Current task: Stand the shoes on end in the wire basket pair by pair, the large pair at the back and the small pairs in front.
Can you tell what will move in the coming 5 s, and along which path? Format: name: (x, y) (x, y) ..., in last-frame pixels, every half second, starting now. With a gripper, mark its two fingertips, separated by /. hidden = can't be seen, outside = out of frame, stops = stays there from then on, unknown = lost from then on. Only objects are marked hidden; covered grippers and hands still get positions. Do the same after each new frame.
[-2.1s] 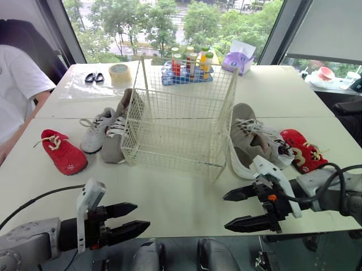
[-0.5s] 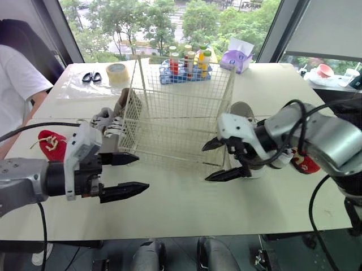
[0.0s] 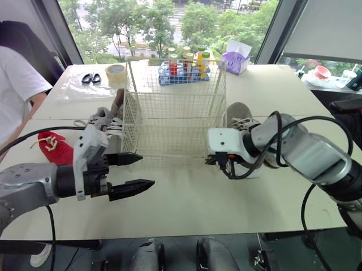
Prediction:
white wire basket: (174, 116) (177, 111) (183, 104) (183, 104) (182, 105) (180, 106) (180, 106) (180, 105) (180, 104) (177, 103) (182, 103)
large grey sneaker: (245, 140) (246, 140) (247, 141) (247, 141) (246, 140) (244, 140) (243, 140) (252, 121) (278, 39) (195, 18) (151, 44)
left gripper: (143, 157)/(155, 182) (146, 153)/(157, 176) (147, 152)/(158, 175) (149, 149)/(161, 171) (162, 151)/(174, 170) (176, 156)/(189, 173) (172, 161)/(185, 179) (165, 147)/(178, 162) (136, 84)/(147, 89) (87, 27)/(94, 26) (94, 35)/(101, 33)
right gripper: (206, 159)/(205, 163) (206, 153)/(205, 156) (209, 141)/(208, 144) (213, 116)/(209, 132) (239, 122)/(226, 137) (268, 145)/(247, 149) (252, 145)/(237, 149) (262, 126)/(249, 133) (301, 42)/(288, 51) (241, 6)/(234, 10) (200, 30)/(196, 47)

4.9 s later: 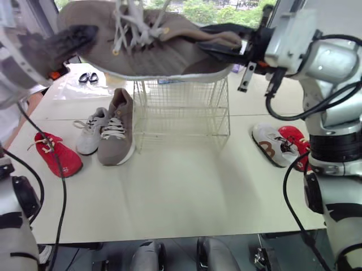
large grey sneaker: (150, 42) (153, 51) (131, 12) (163, 20) (175, 26) (180, 18) (204, 5) (219, 24) (208, 46) (199, 64) (199, 64)
left gripper: (90, 30)/(98, 29) (107, 51)/(114, 49) (101, 38)/(100, 30) (129, 42)/(131, 34) (138, 55)/(142, 49) (135, 65)/(146, 61) (129, 84)/(152, 85) (130, 110)/(154, 116) (130, 111)/(155, 117) (115, 105)/(141, 111) (79, 88)/(108, 93)
right gripper: (200, 29)/(196, 45) (200, 33)/(196, 58) (294, 0)/(287, 0) (198, 24)/(192, 15) (196, 21)/(193, 11) (207, 19)/(204, 11) (248, 2)/(243, 3) (231, 12)/(227, 21) (225, 32)/(216, 44) (227, 41)/(215, 62) (227, 51)/(222, 78)

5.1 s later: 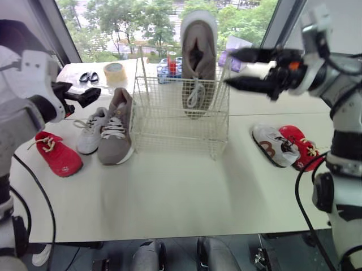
white wire basket: (181, 104) (184, 103) (186, 103) (184, 103) (186, 104) (187, 104) (188, 104) stops
large grey sneaker: (199, 64) (203, 63) (204, 63) (203, 62) (205, 63) (207, 63) (208, 63) (208, 64) (207, 65) (207, 66) (209, 67)
large grey sneaker: (117, 128) (119, 126) (120, 124) (115, 100) (133, 71) (150, 43) (164, 20) (165, 21) (166, 22) (167, 23) (169, 23)
small white shoe: (275, 146) (279, 147) (280, 148) (279, 147) (280, 147) stops
small red shoe: (299, 148) (303, 151) (304, 151) (303, 151) (304, 151) (305, 151) stops
left gripper: (72, 85)/(101, 90) (97, 88)/(113, 93) (119, 103)/(127, 103) (106, 76)/(112, 74) (122, 49)/(128, 48) (138, 22)/(145, 21) (151, 1)/(158, 0) (152, 2)/(161, 1) (154, 4)/(163, 2) (156, 5)/(165, 3) (157, 6)/(166, 5)
right gripper: (227, 54)/(223, 81) (203, 115)/(197, 148) (209, 106)/(197, 135) (218, 97)/(205, 126) (238, 79)/(221, 108) (258, 61)/(238, 89) (274, 48)/(251, 74) (271, 51)/(247, 76) (269, 53)/(244, 78) (266, 56)/(242, 80) (262, 57)/(239, 81)

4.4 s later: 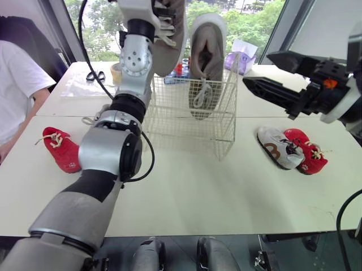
large grey sneaker: (166, 23) (168, 23) (170, 24) (174, 22) (173, 23) (159, 25) (139, 18) (127, 70) (118, 135) (124, 147) (123, 146)
left gripper: (156, 5)/(165, 3) (157, 6)/(166, 4) (158, 7)/(167, 6) (163, 7)/(172, 6) (164, 8)/(172, 7) (148, 10)/(157, 9) (126, 4)/(135, 2) (119, 50)/(127, 48) (115, 109)/(121, 107) (119, 121)/(130, 120) (122, 118)/(132, 116)
right gripper: (266, 55)/(242, 80) (263, 57)/(239, 81) (259, 59)/(237, 83) (259, 61)/(236, 84) (261, 64)/(237, 86) (257, 66)/(234, 87) (248, 66)/(227, 87) (241, 83)/(226, 107) (234, 103)/(227, 131) (235, 102)/(226, 129) (236, 107)/(226, 134)

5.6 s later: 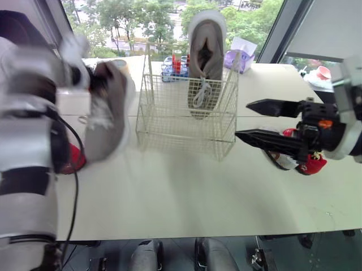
white wire basket: (187, 103) (197, 104) (196, 105) (195, 105) (194, 105) (193, 106) (190, 106) (189, 107) (189, 107) (187, 107) (186, 106)
large grey sneaker: (206, 64) (216, 66) (215, 67) (215, 67) (214, 68) (212, 69) (208, 70) (206, 72) (206, 72) (204, 70) (204, 68)
large grey sneaker: (109, 112) (140, 6) (156, 24) (172, 43) (178, 56) (175, 64) (172, 66) (170, 68) (170, 68) (168, 67) (166, 65)
small white shoe: (279, 148) (286, 151) (285, 151) (285, 150) (284, 150) (283, 150) (280, 149) (279, 148) (279, 148) (277, 145) (278, 140)
small red shoe: (304, 152) (312, 155) (311, 154) (310, 154) (309, 154) (308, 154) (304, 152) (302, 151) (302, 147) (300, 144) (303, 144)
left gripper: (101, 83)/(107, 82) outside outside (167, 33)/(177, 30) (148, 34)/(165, 38) (131, 57)/(154, 69) (166, 145)/(178, 164) (184, 168)/(198, 190) (182, 164)/(198, 184) (175, 158)/(191, 176) (146, 91)/(160, 103)
right gripper: (245, 106)/(235, 133) (256, 71)/(242, 95) (263, 73)/(246, 97) (269, 75)/(250, 98) (277, 79)/(256, 95) (291, 90)/(267, 98) (318, 130)/(288, 133) (319, 160)/(291, 164) (308, 159)/(284, 161) (295, 153)/(273, 157) (299, 89)/(280, 92)

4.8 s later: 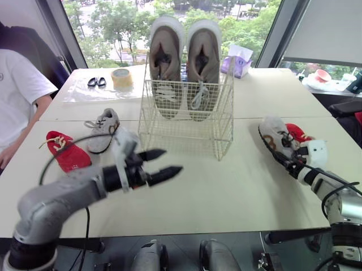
small white shoe: (278, 140) hidden (203, 20) (179, 25) (150, 3) (176, 11) (202, 19) (228, 26) (237, 50) (221, 97) (220, 106)
left gripper: (167, 151)/(183, 168) (116, 0)/(124, 7) (136, 4)/(148, 5) (147, 16)/(154, 11) (126, 2)/(124, 1) (148, 13)/(150, 5) (158, 35)/(165, 26) (148, 74)/(164, 72) (136, 101)/(159, 104) (124, 112)/(145, 116) (106, 113)/(128, 114)
right gripper: (291, 149)/(273, 154) (311, 0)/(291, 0) (238, 15)/(219, 51) (233, 26)/(213, 59) (255, 16)/(233, 35) (248, 6)/(245, 13) (248, 0)/(255, 0) (257, 0)/(264, 1) (251, 20)/(255, 25) (222, 70)/(221, 86) (237, 46)/(229, 75)

